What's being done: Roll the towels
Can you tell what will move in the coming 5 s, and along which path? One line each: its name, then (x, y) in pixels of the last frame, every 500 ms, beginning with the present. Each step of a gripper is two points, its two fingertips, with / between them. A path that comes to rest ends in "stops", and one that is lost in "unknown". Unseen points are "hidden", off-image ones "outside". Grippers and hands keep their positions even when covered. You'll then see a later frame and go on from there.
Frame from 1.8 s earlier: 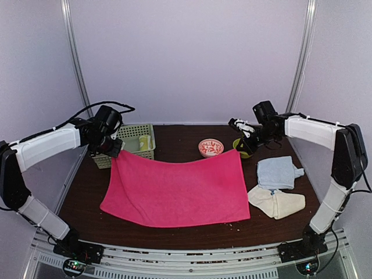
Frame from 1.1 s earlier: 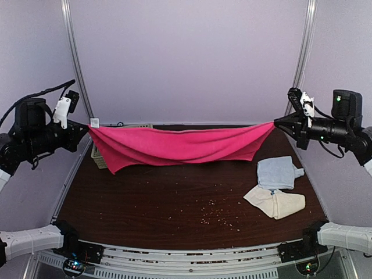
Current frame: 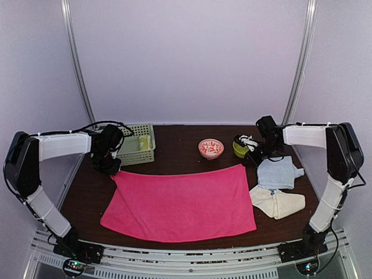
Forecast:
pink towel: (181, 205) (179, 202) (177, 199) (177, 199) (176, 201) (176, 201) (176, 201) (172, 206) stops
robot's left gripper: (110, 172)/(110, 172) (106, 168)/(111, 169) (106, 190)/(106, 190) (109, 216)/(109, 216) (99, 225)/(99, 225) (117, 197)/(117, 197) (115, 223)/(115, 223) (107, 227)/(107, 227) (116, 191)/(123, 191) (100, 174)/(108, 173) (106, 179)/(110, 178)
robot's right gripper: (243, 164)/(244, 163) (241, 157)/(244, 155) (244, 168)/(247, 163) (245, 206)/(246, 200) (246, 205)/(246, 200) (248, 208)/(247, 203) (252, 219)/(251, 214) (254, 229)/(252, 224) (245, 205)/(244, 196) (242, 157)/(254, 143) (239, 160)/(247, 152)

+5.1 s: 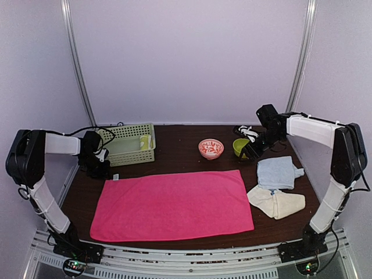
pink towel: (173, 207) (173, 207) (173, 207) (173, 207) (171, 206) (171, 206) (171, 205) (172, 203) (174, 198) (176, 193) (177, 194)
robot's left gripper: (107, 178)/(110, 178) (106, 179)/(109, 178) (105, 181)/(109, 181) (109, 179)/(109, 179) (104, 174)/(104, 174) (105, 174)/(105, 174) (105, 175)/(105, 175) (105, 173)/(105, 173) (105, 164)/(105, 164) (104, 160)/(104, 160) (102, 172)/(102, 172)
robot's right gripper: (239, 160)/(247, 152) (239, 165)/(247, 157) (238, 166)/(245, 159) (237, 168)/(244, 161) (234, 174)/(239, 170) (235, 169)/(240, 165) (236, 170)/(238, 169) (239, 159)/(240, 159) (240, 156)/(240, 155) (240, 149)/(240, 148) (244, 156)/(245, 156)

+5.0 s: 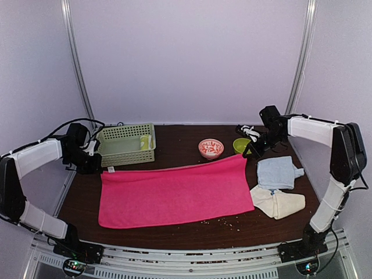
pink towel: (177, 194) (175, 198) (174, 202) (174, 204) (174, 205) (174, 205) (174, 206) stops
robot's left gripper: (102, 171)/(102, 171) (99, 182)/(99, 182) (98, 188)/(98, 188) (99, 195)/(99, 195) (99, 199)/(99, 199) (100, 201)/(100, 201) (97, 202)/(97, 202) (99, 203)/(99, 203) (95, 209)/(95, 209) (97, 213)/(97, 213) (96, 202)/(101, 203)
robot's right gripper: (244, 156)/(245, 155) (249, 170)/(250, 169) (252, 184)/(252, 183) (253, 195)/(253, 195) (252, 203)/(252, 202) (252, 205)/(252, 204) (254, 205)/(254, 204) (257, 203)/(257, 202) (257, 205)/(256, 204) (256, 211)/(256, 209) (256, 209)/(254, 201)

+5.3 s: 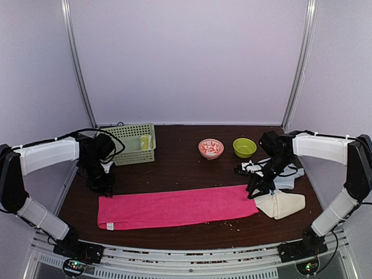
pink towel: (176, 208) (176, 208) (174, 197) (173, 189) stops
robot's left gripper: (109, 196)/(113, 196) (116, 207)/(121, 206) (112, 197)/(118, 197) (107, 176)/(112, 175) (99, 192)/(104, 188) (99, 198)/(104, 193) (100, 196)/(104, 191) (100, 198)/(105, 193) (101, 199)/(105, 194) (102, 191)/(102, 191) (98, 190)/(98, 190)
robot's right gripper: (249, 198)/(248, 190) (242, 193)/(244, 187) (238, 187)/(242, 181) (236, 178)/(240, 172) (235, 181)/(239, 176) (234, 182)/(238, 176) (234, 183)/(238, 178) (234, 185)/(237, 180) (234, 186)/(238, 180) (235, 187)/(238, 182) (236, 190)/(239, 184)

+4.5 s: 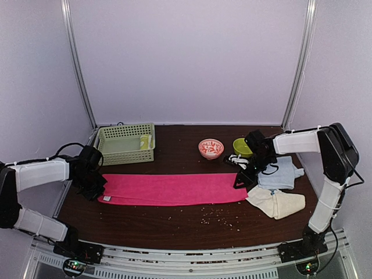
robot's left gripper: (102, 193)/(102, 193) (98, 190)/(98, 190) (98, 199)/(98, 199) (93, 189)/(98, 186) (109, 178)/(109, 178) (100, 181)/(100, 181) (102, 176)/(102, 176) (113, 178)/(113, 178) (104, 179)/(104, 179) (99, 180)/(99, 180) (104, 193)/(104, 193)
robot's right gripper: (235, 187)/(238, 182) (236, 190)/(239, 184) (236, 190)/(239, 184) (238, 190)/(241, 184) (241, 202)/(243, 196) (241, 202)/(243, 196) (242, 202)/(243, 195) (242, 202)/(243, 195) (241, 199)/(243, 191) (240, 192)/(241, 184) (243, 180)/(247, 174)

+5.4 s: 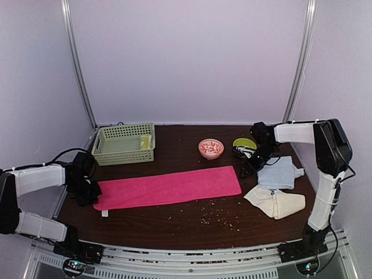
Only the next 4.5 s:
pink towel: (168, 188) (168, 188) (168, 187) (168, 187) (171, 187) (175, 185) (177, 184) (179, 183) (191, 180) (193, 178)
robot's left gripper: (97, 201)/(97, 201) (92, 190)/(92, 190) (91, 190)/(91, 190) (92, 191)/(92, 191) (91, 189)/(91, 189) (91, 188)/(91, 188) (92, 188)/(92, 188) (95, 193)/(95, 193) (98, 196)/(98, 196) (101, 194)/(101, 194)
robot's right gripper: (240, 178)/(246, 174) (231, 181)/(237, 179) (229, 177)/(234, 176) (231, 174)/(239, 172) (232, 175)/(240, 171) (239, 170)/(246, 167) (242, 170)/(243, 169) (240, 161)/(240, 161) (252, 151)/(252, 151) (224, 156)/(224, 156)

